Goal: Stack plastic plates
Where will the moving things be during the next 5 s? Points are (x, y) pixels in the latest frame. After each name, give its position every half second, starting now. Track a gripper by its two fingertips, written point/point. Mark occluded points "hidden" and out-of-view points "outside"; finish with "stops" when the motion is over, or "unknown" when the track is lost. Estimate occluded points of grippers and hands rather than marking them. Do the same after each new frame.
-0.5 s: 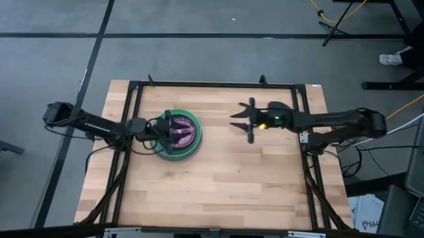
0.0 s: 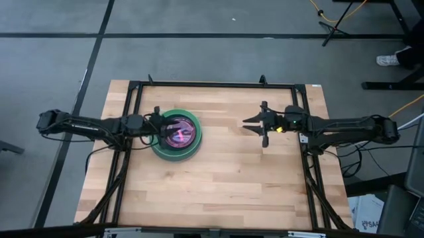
robot's left gripper: (180, 123)/(181, 128) (175, 129)/(176, 134) (173, 133)/(173, 133) (167, 135)/(167, 135) (167, 134)/(167, 134) (167, 132)/(167, 132) (167, 132)/(167, 132) (167, 132)/(167, 132) (167, 137)/(167, 137) stops
robot's right gripper: (243, 126)/(243, 121) (247, 130)/(247, 129) (251, 130)/(251, 130) (258, 131)/(258, 131) (264, 129)/(264, 129) stops

